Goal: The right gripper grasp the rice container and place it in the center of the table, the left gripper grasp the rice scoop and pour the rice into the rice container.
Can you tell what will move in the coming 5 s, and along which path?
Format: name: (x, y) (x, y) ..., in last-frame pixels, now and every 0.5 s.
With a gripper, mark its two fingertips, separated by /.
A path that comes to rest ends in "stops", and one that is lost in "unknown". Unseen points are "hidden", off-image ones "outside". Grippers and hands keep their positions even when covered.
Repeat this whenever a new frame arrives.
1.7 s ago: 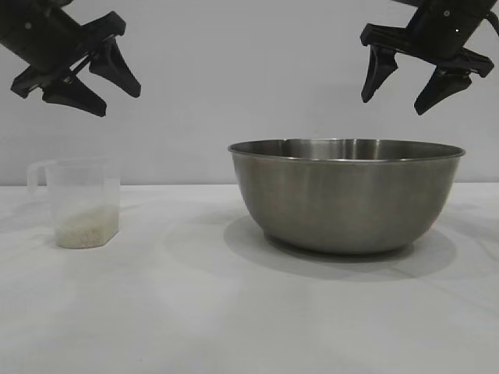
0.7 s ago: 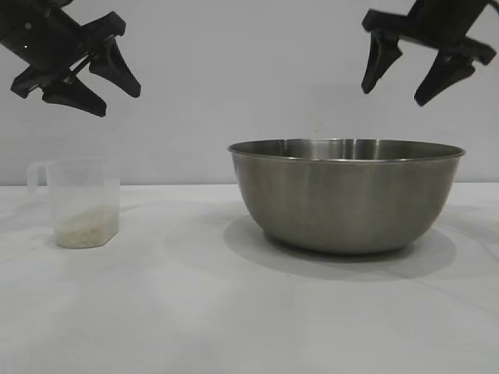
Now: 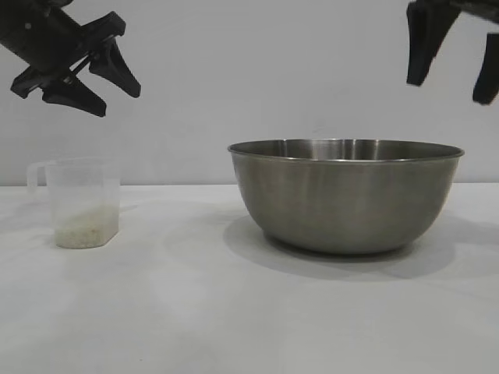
stainless steel bowl: (346, 196) (349, 195) (327, 181) (275, 178) (253, 203) stops
right gripper: (414, 84)/(481, 103) (422, 141)/(456, 149) (408, 159)/(421, 161) (365, 153)/(376, 156) (333, 175)/(366, 180) (367, 116)/(414, 126) (398, 52)/(456, 64) outside outside outside outside

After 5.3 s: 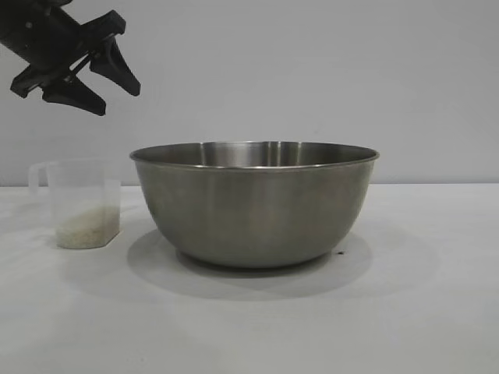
left gripper: (103, 113)/(137, 93) (103, 113)/(137, 93) (76, 67)/(110, 49) (9, 46)/(39, 30) outside outside outside outside outside outside outside

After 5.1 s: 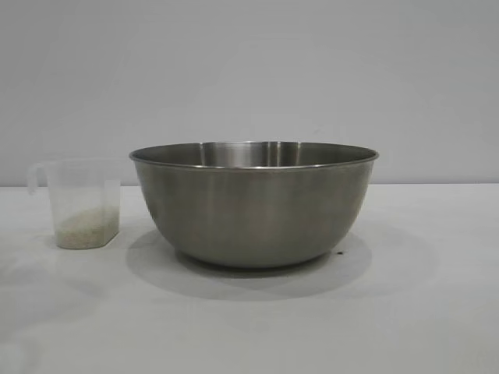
clear plastic measuring cup: (80, 203) (80, 203) (80, 203) (80, 203) (80, 203) (86, 202) (100, 199) (129, 139) (161, 75) (196, 58) (210, 77)
left gripper: outside (44, 178)/(28, 195) (62, 177)/(41, 191) (67, 183)/(45, 194) (71, 195)/(49, 201) (81, 191)/(64, 194) (101, 188)/(91, 187) (132, 117)/(124, 113) (163, 41)/(158, 33) (205, 14)/(203, 5) (235, 33)/(236, 23)

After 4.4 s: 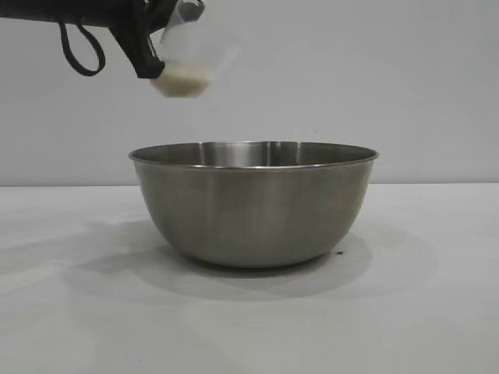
clear plastic measuring cup: (194, 55) (208, 74) (222, 94) (221, 109) (222, 110) (223, 105) (193, 71) (117, 57) (74, 137) (62, 182) (71, 197)
left gripper: (201, 12)/(199, 2) (232, 31)/(232, 21) (262, 50)/(266, 39) (265, 79)/(269, 68) (267, 82)/(272, 71) (266, 74)/(271, 64) (239, 38)/(240, 28) (153, 61)/(146, 59) (102, 118)/(93, 116) (78, 170)/(69, 168) (72, 182)/(61, 182)

